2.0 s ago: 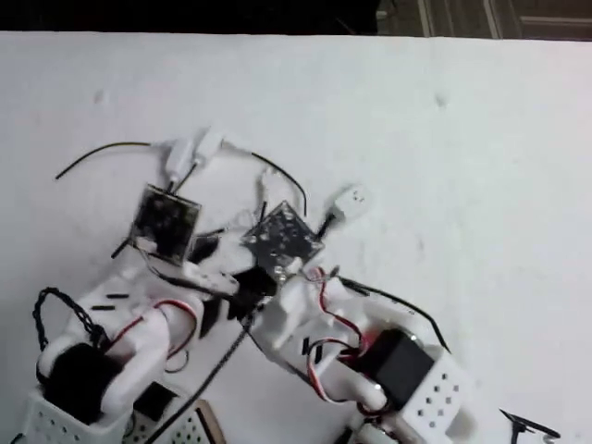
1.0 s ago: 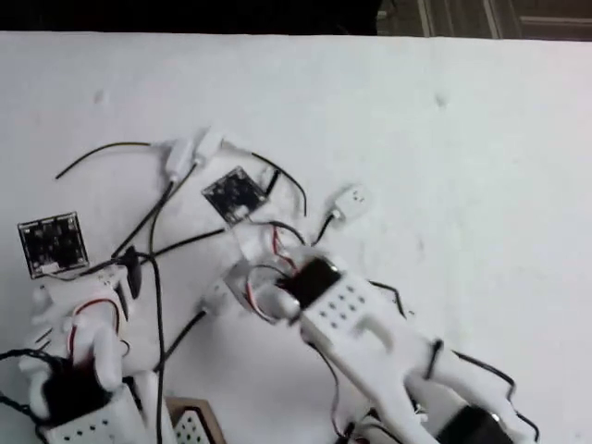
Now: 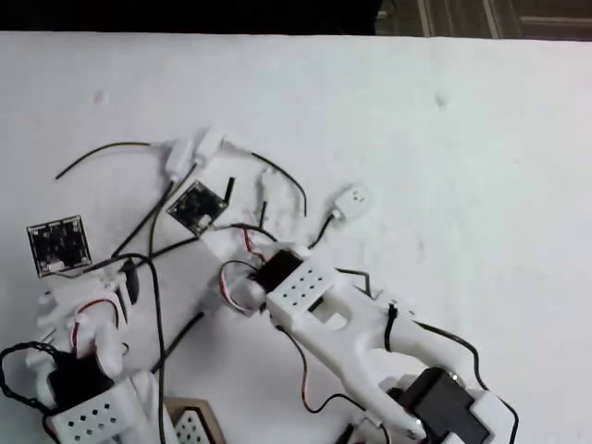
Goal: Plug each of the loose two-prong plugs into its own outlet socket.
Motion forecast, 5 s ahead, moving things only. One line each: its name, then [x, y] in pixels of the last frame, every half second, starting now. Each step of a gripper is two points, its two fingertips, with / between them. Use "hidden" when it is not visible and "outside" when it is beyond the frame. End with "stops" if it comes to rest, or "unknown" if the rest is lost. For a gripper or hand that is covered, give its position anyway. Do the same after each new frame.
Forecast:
white two-prong plug with black cord: hidden hidden hidden hidden [232, 281] [231, 279] [235, 267] hidden hidden hidden hidden
left gripper: [114, 262]/[130, 256] [114, 262]/[130, 256] [115, 262]/[131, 257] [143, 261]/[164, 261] [191, 287]/[210, 298] [202, 282]/[231, 319] [204, 277]/[226, 298] [203, 246]/[225, 265] [184, 173]/[209, 186] [186, 158]/[214, 169] [229, 178]/[263, 196]
right gripper: [220, 290]/[243, 270] [224, 290]/[242, 274] [223, 289]/[241, 272] [235, 288]/[258, 268] [333, 290]/[360, 275] [344, 290]/[371, 278] [348, 290]/[374, 279] [354, 289]/[381, 279] [354, 289]/[381, 279] [364, 286]/[391, 279] [409, 275]/[436, 276]

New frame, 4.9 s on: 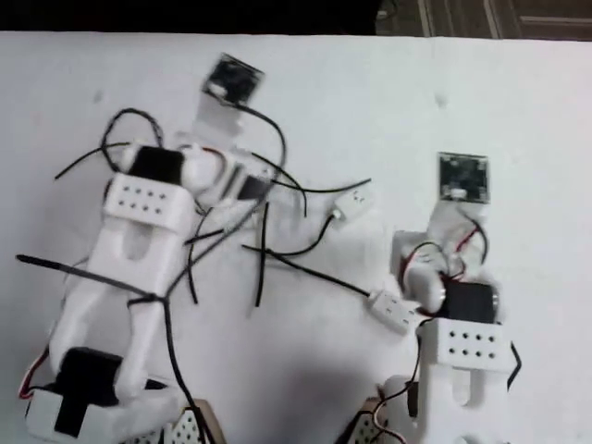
left gripper: [216, 172]/[250, 189] [281, 200]/[318, 227] [319, 198]/[354, 232] [329, 193]/[353, 220] [310, 201]/[334, 225] [287, 211]/[311, 234] [263, 222]/[288, 243] [288, 202]/[318, 230] [322, 189]/[351, 220] [330, 180]/[356, 208] [332, 172]/[356, 194]
right gripper: [405, 276]/[433, 276] [422, 271]/[450, 276] stops

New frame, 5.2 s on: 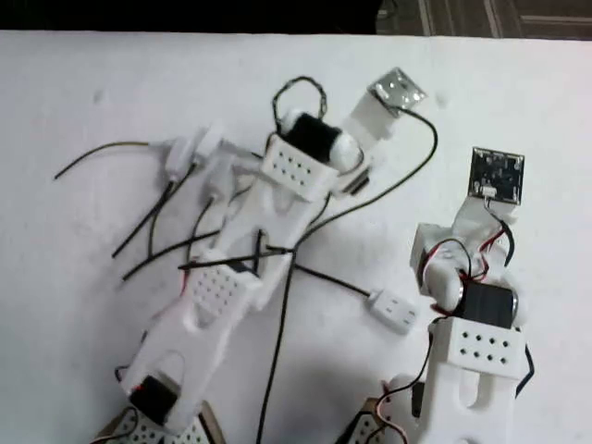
left gripper: [333, 168]/[355, 189] [299, 188]/[320, 211] [256, 260]/[273, 282] [207, 276]/[229, 295] [192, 274]/[216, 290] [186, 266]/[210, 281] [181, 255]/[204, 271] [175, 245]/[198, 262] [189, 263]/[209, 290] [208, 288]/[225, 328] [223, 302]/[237, 348]
right gripper: [423, 269]/[450, 274] [417, 268]/[444, 272] [402, 267]/[429, 267] [378, 275]/[406, 271] [373, 277]/[401, 272] [373, 278]/[400, 273] [372, 279]/[400, 274] stops

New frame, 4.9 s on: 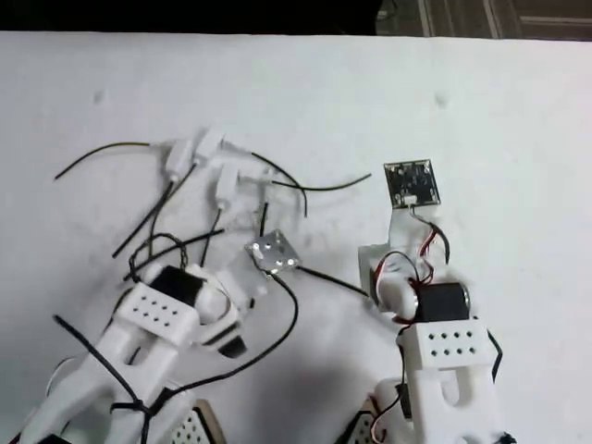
white outlet socket with black cord: [227, 185] [227, 185] [227, 185] [227, 185] [227, 185] [227, 185] [225, 185] [216, 186] stops
white two-prong plug with black cord: [254, 180] [254, 180] [254, 180] [254, 180] [254, 180] hidden hidden [240, 188] [241, 188] [241, 188] hidden
left gripper: [227, 303]/[240, 350] [211, 298]/[225, 339] [221, 305]/[237, 337] [205, 287]/[231, 315] [123, 272]/[167, 281] [104, 295]/[148, 294] stops
right gripper: [371, 283]/[399, 277] [371, 283]/[399, 277] [371, 283]/[399, 277] [365, 286]/[392, 278] [326, 284]/[352, 270] [263, 245]/[287, 230] [239, 212]/[262, 199] [243, 203]/[265, 193] [262, 195]/[285, 187] [249, 208]/[274, 197] [253, 209]/[271, 201]

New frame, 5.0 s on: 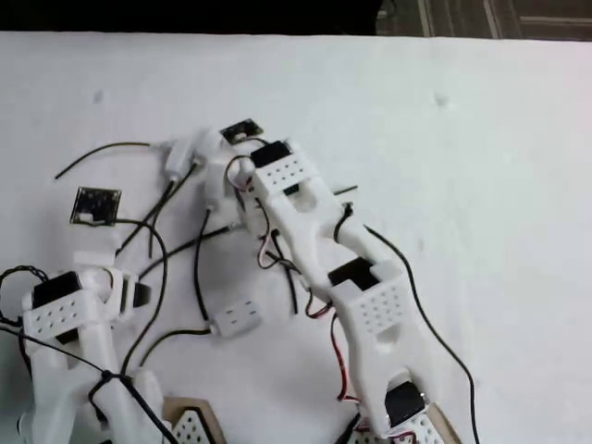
right gripper: [253, 209]/[271, 201] [286, 197]/[302, 190] [309, 229]/[326, 222] [332, 261]/[349, 254] [344, 278]/[361, 270] [339, 271]/[356, 263] [334, 264]/[351, 256] [356, 257]/[361, 242] [404, 277]/[399, 261] [438, 301]/[428, 286] [435, 299]/[428, 284]

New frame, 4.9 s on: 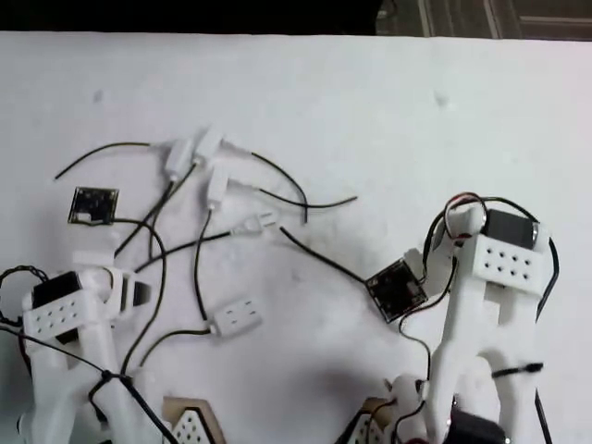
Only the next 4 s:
right gripper: [435, 301]/[425, 286] [435, 291]/[441, 279] [430, 292]/[444, 283] [423, 302]/[443, 303] [422, 296]/[447, 305] [423, 288]/[448, 299] [415, 288]/[438, 302] [409, 284]/[427, 300] [409, 284]/[424, 300]

